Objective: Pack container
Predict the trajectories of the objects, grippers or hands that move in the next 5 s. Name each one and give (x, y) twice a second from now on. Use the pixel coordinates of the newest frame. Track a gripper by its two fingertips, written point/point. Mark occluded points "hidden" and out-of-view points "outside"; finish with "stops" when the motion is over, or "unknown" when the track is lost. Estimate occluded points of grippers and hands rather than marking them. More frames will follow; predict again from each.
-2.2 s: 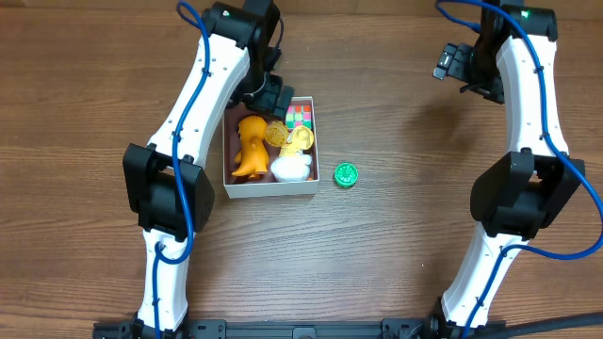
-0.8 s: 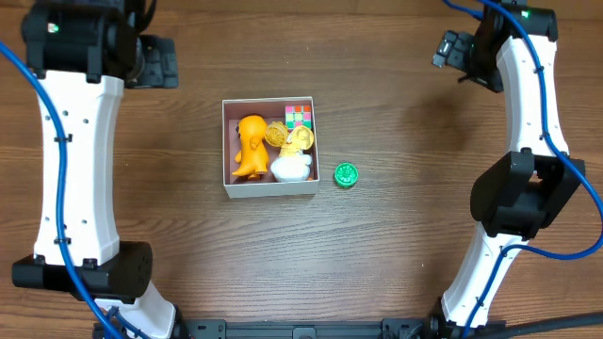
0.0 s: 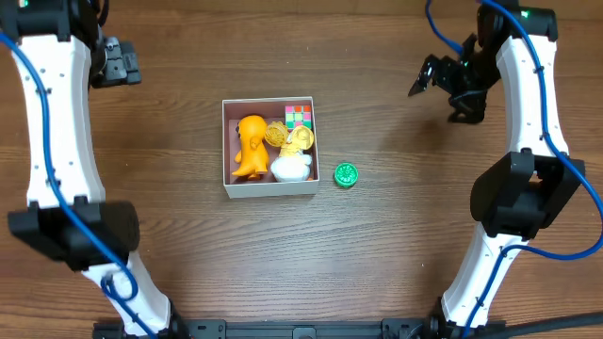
robot's left gripper: (65, 87)/(124, 79) (76, 94)/(132, 87) stops
robot's right gripper: (411, 95)/(448, 118) (368, 103)/(418, 111) (372, 136)/(423, 141) (358, 145)/(406, 149) (351, 157)/(397, 159) (339, 164)/(382, 167) (340, 159)/(382, 175) (329, 153)/(364, 179) (345, 153)/(374, 186) (341, 157)/(367, 191) (339, 156)/(363, 191)

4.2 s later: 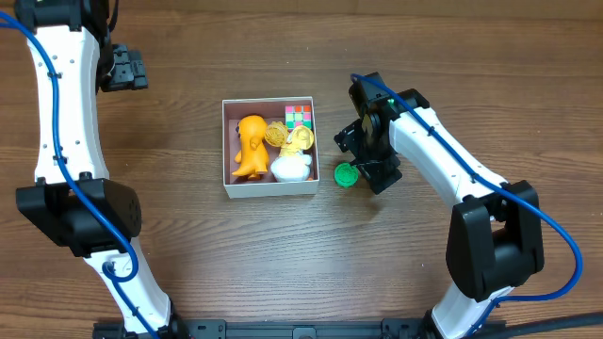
green round ridged toy: (346, 175) (346, 175) (346, 175) (346, 175) (346, 175) (346, 175) (346, 176) (349, 166) (357, 139) (350, 123) (344, 119)
robot's right gripper: (346, 153)/(374, 187) (339, 157)/(365, 191) (338, 160)/(362, 194) (339, 161)/(363, 194) (339, 164)/(363, 197) (339, 162)/(362, 195) (343, 168)/(357, 187) (342, 167)/(354, 183) (354, 139)/(366, 156) (352, 88)/(372, 105) (346, 83)/(379, 100)

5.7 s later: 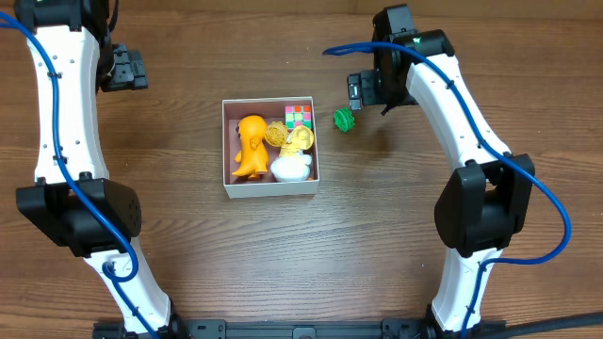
robot's right gripper: (354, 102)/(397, 98) (342, 118)/(382, 110) (336, 126)/(374, 114) (332, 130)/(369, 117) (329, 124)/(364, 108) (329, 124)/(364, 108) (329, 123)/(364, 107) (328, 121)/(363, 105) (329, 128)/(363, 112) (332, 125)/(360, 113) (337, 121)/(355, 114)

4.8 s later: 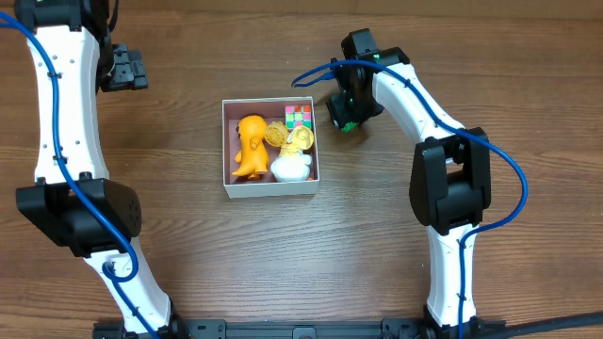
green round ridged toy: (347, 119) (350, 119) (349, 120) (349, 112) (342, 92) (306, 99) (264, 124) (240, 146) (235, 151) stops
robot's right gripper: (335, 122)/(356, 114) (339, 121)/(356, 115) (342, 116)/(353, 112) (342, 115)/(353, 111) (340, 78)/(350, 74) (289, 98)/(298, 93) (256, 112)/(268, 103) (250, 111)/(270, 97) (266, 100)/(302, 81) (388, 46)/(436, 53) (430, 26)/(483, 42)

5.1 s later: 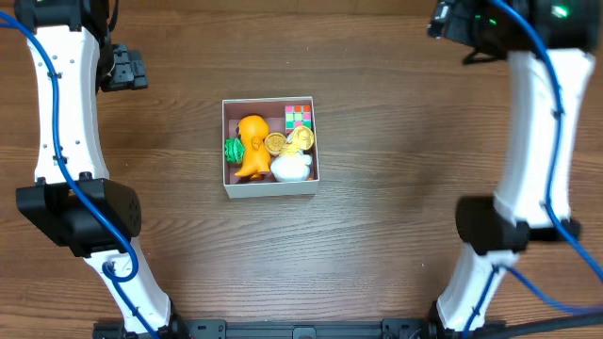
robot's right gripper: (440, 22)/(495, 39) (456, 97)/(512, 118) (463, 135)/(520, 161) (438, 184)/(494, 191) (429, 222)/(484, 228) (430, 196)/(485, 199) (456, 221)/(516, 219) (465, 200)/(526, 200) (453, 185)/(511, 183) (443, 178)/(499, 174) (433, 179)/(486, 174)

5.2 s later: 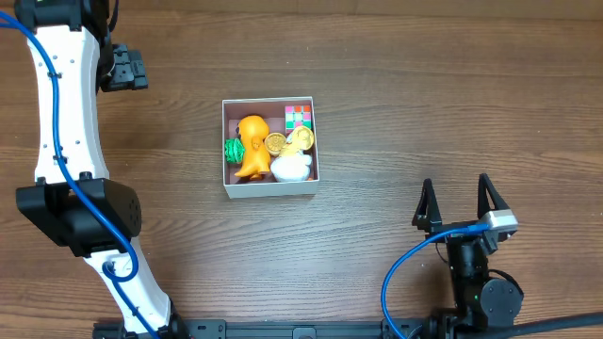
robot's left gripper: (77, 94)/(133, 87) (77, 94)/(133, 87) (77, 94)/(133, 87) (77, 94)/(133, 87) (77, 94)/(133, 87) (76, 94)/(132, 86) (30, 82)/(101, 67) (63, 75)/(137, 68) (49, 111)/(130, 102) (57, 46)/(140, 41) (70, 51)/(154, 61)
robot's right gripper: (428, 180)/(480, 175) (418, 186)/(466, 181) stops

